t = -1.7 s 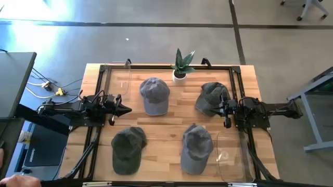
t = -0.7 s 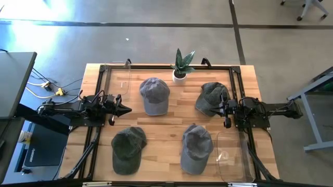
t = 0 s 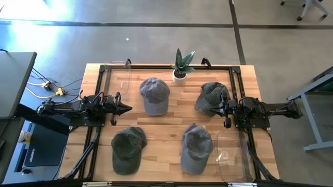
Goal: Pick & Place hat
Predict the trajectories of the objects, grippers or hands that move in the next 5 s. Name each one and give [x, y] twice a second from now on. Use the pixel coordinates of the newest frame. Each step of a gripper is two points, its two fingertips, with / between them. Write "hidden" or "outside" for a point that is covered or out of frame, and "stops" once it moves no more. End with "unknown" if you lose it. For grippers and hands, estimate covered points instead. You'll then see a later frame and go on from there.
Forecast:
dark green baseball cap: [128, 150] [128, 150] [128, 150] [128, 150] [128, 150] [128, 150] [128, 150] [128, 151] [130, 153] [134, 150] [142, 137]
robot's left gripper: [133, 109]/[133, 109] [133, 109]/[133, 109] [132, 106]/[132, 106] [140, 101]/[140, 101] [148, 120]/[148, 121] [132, 144]/[133, 152] [117, 137]/[119, 144] [120, 128]/[123, 138] [125, 135]/[125, 140] [129, 147]/[129, 147] [138, 137]/[138, 138]
robot's right gripper: [209, 110]/[209, 110] [209, 110]/[209, 110] [209, 110]/[209, 110] [209, 110]/[209, 110] [209, 110]/[209, 110] [209, 110]/[209, 110] [209, 110]/[209, 110] [209, 110]/[209, 110] [209, 110]/[209, 110] [209, 110]/[209, 110] [219, 97]/[219, 97]

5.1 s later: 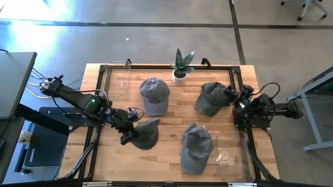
dark green baseball cap: [144, 134] [148, 124] [150, 123] [151, 123] [152, 124] [155, 129] [159, 134] [157, 133] [150, 134] [156, 132] [158, 131]
robot's left gripper: [140, 135]/[140, 135] [144, 126]/[144, 126] [146, 124]/[146, 124] [146, 124]/[146, 124] [147, 124]/[147, 124] [146, 125]/[146, 125] [150, 122]/[146, 133] [144, 142]/[138, 147] [141, 140]/[139, 142] [146, 125]/[140, 137] [157, 126]/[150, 137]
robot's right gripper: [223, 91]/[223, 91] [221, 78]/[221, 78] [184, 97]/[183, 92] [158, 121]/[154, 110] [154, 126]/[151, 117] [156, 130]/[155, 129] [160, 128]/[159, 128] [164, 122]/[164, 121] [167, 126]/[166, 126] stops

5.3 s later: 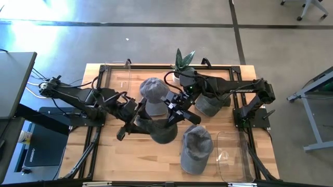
dark green baseball cap: [159, 130] [162, 134] [155, 135] [158, 133] [160, 134] [163, 135] [165, 135] [170, 132] [173, 133] [174, 133] [177, 132]
robot's left gripper: [156, 126]/[151, 134] [153, 130]/[153, 131] [153, 131]/[153, 131] [153, 130]/[153, 130] [148, 130]/[148, 130] [149, 127]/[149, 128] [158, 132]/[152, 141] [158, 136]/[152, 144] [152, 142]/[151, 143] [155, 139]/[153, 140] [167, 126]/[160, 134]
robot's right gripper: [166, 127]/[166, 127] [166, 126]/[165, 126] [167, 123]/[159, 117] [171, 135]/[162, 131] [175, 136]/[173, 136] [174, 134]/[174, 134] [175, 130]/[174, 130] [183, 125]/[183, 124] [190, 125]/[190, 125] [189, 127]/[189, 126] [190, 130]/[190, 130]

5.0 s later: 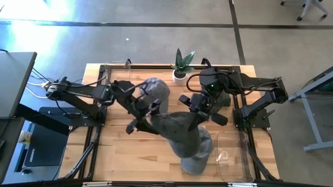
dark green baseball cap: [177, 132] [177, 130] [176, 129] [174, 128] [175, 127] [176, 125] [193, 128] [221, 133] [235, 136] [233, 145] [231, 145]
robot's left gripper: [167, 126]/[160, 134] [166, 129]/[165, 131] [167, 128]/[167, 128] [173, 127]/[173, 127] [176, 125]/[176, 126] [175, 126]/[175, 127] [174, 125]/[171, 132] [175, 120]/[173, 127] [176, 111]/[177, 118] [177, 106]/[178, 113] [179, 105]/[180, 111]
robot's right gripper: [190, 130]/[190, 130] [190, 131]/[190, 130] [191, 119]/[186, 113] [179, 114]/[172, 106] [179, 126]/[175, 120] [175, 126]/[174, 124] [194, 129]/[194, 129] [228, 133]/[228, 132] [242, 137]/[242, 137] [241, 150]/[241, 150] [234, 146]/[234, 146]

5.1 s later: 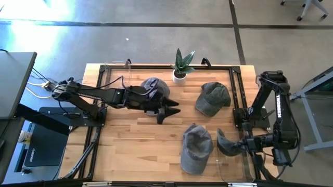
robot's left gripper: [180, 105]/[182, 111] [188, 110]/[190, 116] [203, 118]/[204, 125] [206, 122]/[206, 129] [202, 123]/[203, 130] [203, 122]/[203, 130] [200, 127]/[201, 133] [205, 127]/[206, 129] [210, 128]/[210, 129] [206, 125]/[206, 127] [208, 124]/[208, 126]
robot's right gripper: [234, 145]/[234, 145] [233, 140]/[233, 139] [234, 135]/[234, 133] [253, 143]/[247, 135] [259, 144]/[259, 143] [244, 139]/[244, 139] [250, 139]/[250, 139] [254, 140]/[254, 140] [243, 133]/[243, 133] [235, 129]/[234, 125] [222, 137]/[219, 129]

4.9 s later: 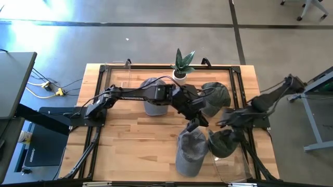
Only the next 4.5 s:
robot's left gripper: [208, 124]/[208, 126] [207, 125]/[208, 127] [207, 125]/[207, 127] [206, 126]/[206, 127] [194, 129]/[194, 131] [205, 139]/[205, 140] [206, 141]/[207, 142] [200, 135]/[201, 136] [208, 137]/[208, 138] [213, 131]/[214, 132]
robot's right gripper: [224, 136]/[221, 129] [226, 142]/[224, 140] [224, 142]/[222, 141] [217, 133]/[214, 129] [221, 131]/[216, 124] [222, 112]/[221, 108] [222, 112]/[221, 109] [223, 114]/[222, 111] [223, 117]/[221, 114] [227, 118]/[226, 116]

